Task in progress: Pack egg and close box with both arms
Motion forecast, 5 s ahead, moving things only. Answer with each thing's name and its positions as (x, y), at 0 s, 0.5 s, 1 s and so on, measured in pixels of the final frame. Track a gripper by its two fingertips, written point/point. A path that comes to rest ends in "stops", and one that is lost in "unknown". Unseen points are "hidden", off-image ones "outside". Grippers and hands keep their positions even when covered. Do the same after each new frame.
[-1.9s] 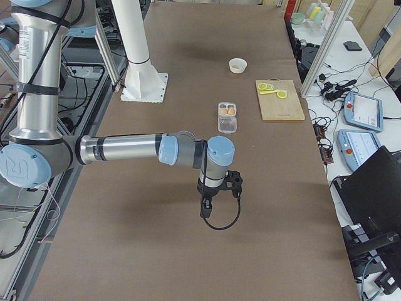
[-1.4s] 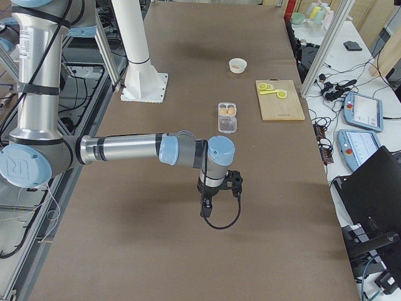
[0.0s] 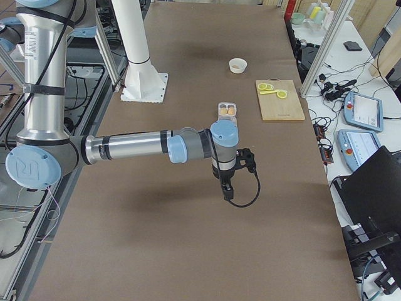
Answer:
robot's left gripper: outside (246, 11)/(238, 15) (247, 26)/(239, 28) (245, 38)/(238, 40) (242, 52)/(235, 55) (241, 61)/(235, 64) (239, 63)/(234, 66) (238, 65)/(233, 68) stops
robot's right gripper: (221, 178)/(227, 197) (226, 154)/(230, 172) (230, 129)/(232, 145) (232, 116)/(233, 131) (233, 108)/(233, 122) stops

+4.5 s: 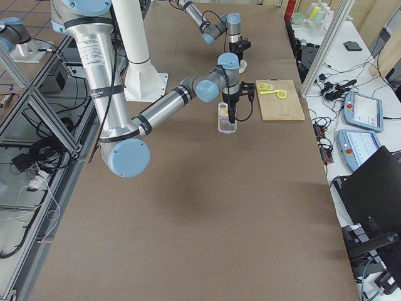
brown egg: hidden hidden (245, 61) (245, 61) (245, 61) (242, 65) (239, 72) (236, 81) (233, 90) (231, 96) (228, 99)
robot's left gripper: (238, 68)/(233, 71) (237, 68)/(234, 70) (243, 62)/(239, 65) (245, 61)/(241, 63) (245, 60)/(241, 63) (243, 65)/(240, 67) (239, 72)/(236, 74) (238, 80)/(235, 83) (237, 88)/(233, 91) (231, 96)/(227, 99) (230, 99)/(226, 102)
robot's right gripper: (232, 109)/(232, 123) (232, 109)/(232, 123) (232, 109)/(232, 123) (233, 110)/(234, 123) (236, 115)/(237, 128) (237, 122)/(239, 135) (239, 131)/(241, 146) (240, 141)/(242, 156) (240, 150)/(242, 166) (240, 163)/(242, 180) (240, 165)/(241, 182)

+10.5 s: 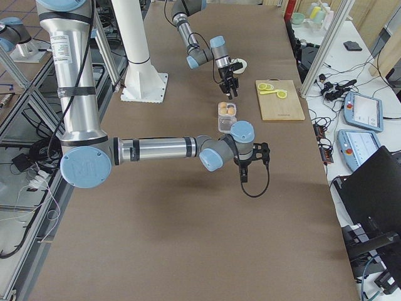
robot's left gripper: (236, 96)/(230, 99) (233, 97)/(233, 97) (222, 103)/(222, 103) (225, 102)/(225, 102) (230, 102)/(230, 102) stops
robot's right gripper: (242, 162)/(244, 180) (242, 160)/(243, 178) (240, 152)/(239, 169) (240, 139)/(237, 157) (234, 130)/(232, 147) (232, 127)/(229, 142) (229, 127)/(227, 140) (230, 126)/(228, 136) (230, 127)/(228, 138) stops

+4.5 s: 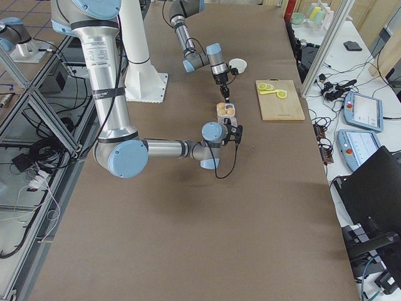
robot's right gripper: (230, 129)/(229, 136) (229, 129)/(228, 135) (229, 129)/(228, 135) (229, 128)/(228, 134) (229, 128)/(228, 133) (228, 127)/(228, 132) (227, 128)/(227, 129) stops

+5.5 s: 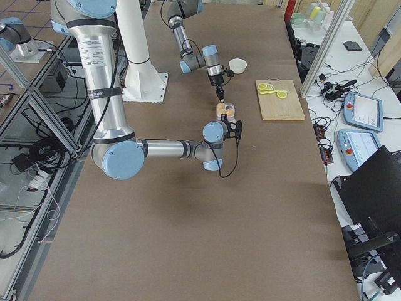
robot's right gripper: (226, 125)/(226, 128) (226, 125)/(226, 127) (227, 126)/(227, 126) (228, 122)/(228, 123) (228, 118)/(228, 119) (228, 115)/(228, 115) (229, 111)/(229, 112) (229, 107)/(229, 107) (231, 103)/(231, 103) (230, 100)/(230, 101) (230, 96)/(230, 96)

